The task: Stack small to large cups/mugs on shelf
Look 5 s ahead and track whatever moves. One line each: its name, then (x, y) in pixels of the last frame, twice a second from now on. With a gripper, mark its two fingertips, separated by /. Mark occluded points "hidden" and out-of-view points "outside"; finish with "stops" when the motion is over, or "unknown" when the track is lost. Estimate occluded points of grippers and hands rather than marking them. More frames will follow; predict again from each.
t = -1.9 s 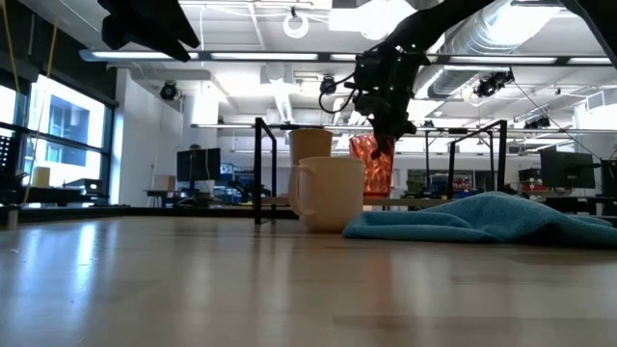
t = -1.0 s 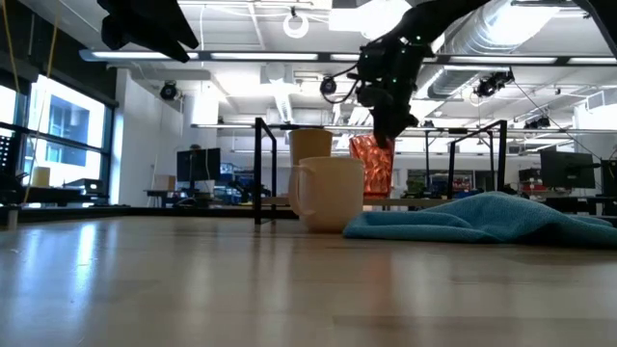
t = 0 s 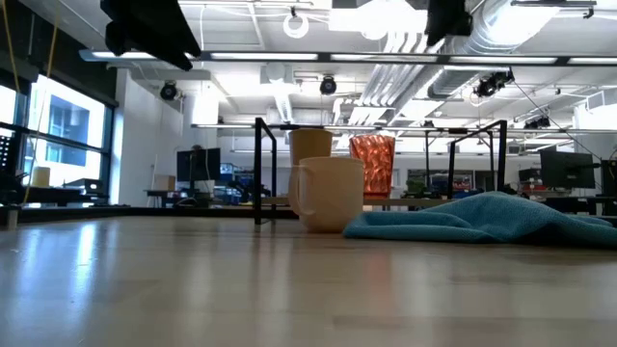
robot's left gripper: (191, 67)/(198, 56) (217, 110)/(225, 102) (247, 137)/(258, 130) (259, 183)/(274, 177) (300, 173)/(315, 163) (334, 178)/(349, 166) (347, 148)/(360, 132) (299, 80)/(299, 58) (277, 45)/(278, 25) (269, 39)/(269, 20) (267, 42)/(268, 23)
robot's right gripper: (425, 48)/(427, 57) outside/(449, 3) outside outside/(449, 4) outside/(446, 5) (457, 4)/(462, 14) (468, 49)/(475, 56) (418, 149)/(427, 155) (399, 159)/(407, 163) (377, 176)/(386, 181) (369, 182)/(378, 186)

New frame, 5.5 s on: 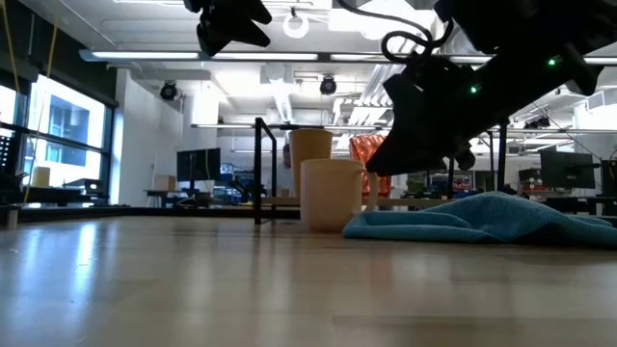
cream mug with handle: (335, 194) (335, 194) (334, 194) (331, 187) (340, 179) (372, 170) (404, 158) (427, 141) (438, 140) (439, 136) (443, 143)
robot's left gripper: (267, 42)/(268, 23) (267, 42)/(268, 23) (267, 42)/(268, 23) (267, 42)/(268, 23) (267, 42)/(268, 23) (268, 42)/(267, 23) (264, 47)/(263, 29) stops
robot's right gripper: (361, 181)/(370, 185) (355, 180)/(364, 185) (355, 183)/(361, 186) (358, 182)/(358, 183) (356, 163)/(357, 164) (394, 154)/(395, 154) (424, 140)/(425, 140) (446, 122)/(446, 122) (456, 122)/(457, 122) (456, 118)/(457, 118) (458, 130)/(458, 130)

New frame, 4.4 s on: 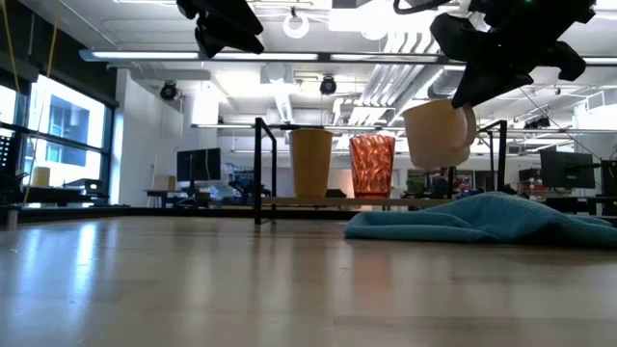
cream mug with handle: (439, 134) (443, 143) (443, 146) (444, 152) (445, 158) (444, 157) (441, 157) (439, 160) (439, 165) stops
robot's right gripper: (457, 118)/(457, 119) (458, 129)/(459, 129) (458, 128)/(459, 128) (458, 148)/(458, 148) (456, 149)/(457, 149) (455, 148)/(456, 149) (449, 148)/(449, 149) (448, 151)/(449, 151) (440, 156)/(441, 157) (442, 166)/(443, 166) (440, 167)/(441, 168)

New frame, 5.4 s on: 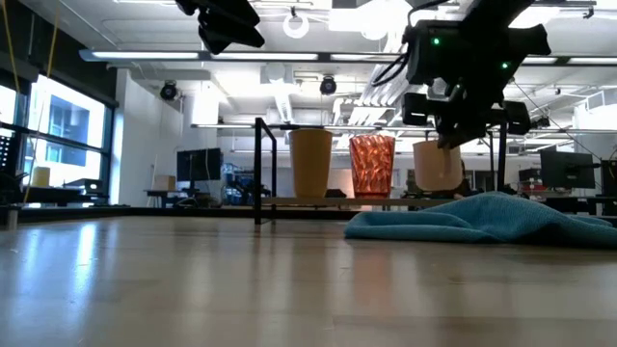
robot's left gripper: (261, 42)/(256, 24) (262, 42)/(257, 23) (262, 41)/(257, 23) (262, 41)/(257, 23) (262, 41)/(256, 22) (264, 37)/(259, 18) (272, 23)/(268, 2) outside outside outside outside
robot's right gripper: (439, 157)/(440, 157) (434, 164)/(435, 164) (433, 165)/(434, 165) (429, 165)/(438, 167) (429, 160)/(438, 162) (427, 137)/(436, 140) (432, 134)/(439, 137) (448, 52)/(449, 59) outside outside outside

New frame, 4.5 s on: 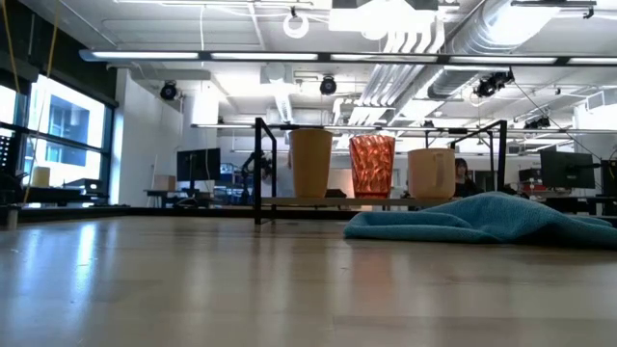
robot's left gripper: outside outside outside outside outside outside (128, 0)/outside outside (141, 4)/outside (147, 26)/(146, 9) (145, 7)/outside

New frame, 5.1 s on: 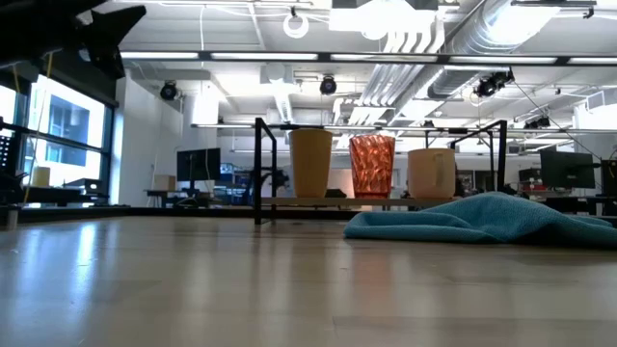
robot's left gripper: (144, 7)/outside (143, 45)/(124, 26) (142, 67)/(124, 47) (120, 36)/(89, 15) (140, 63)/(119, 51) (146, 64)/(127, 54) (137, 62)/(115, 49) (137, 62)/(115, 49) (128, 64)/(100, 49) (116, 49)/(83, 33) (130, 58)/(100, 44)

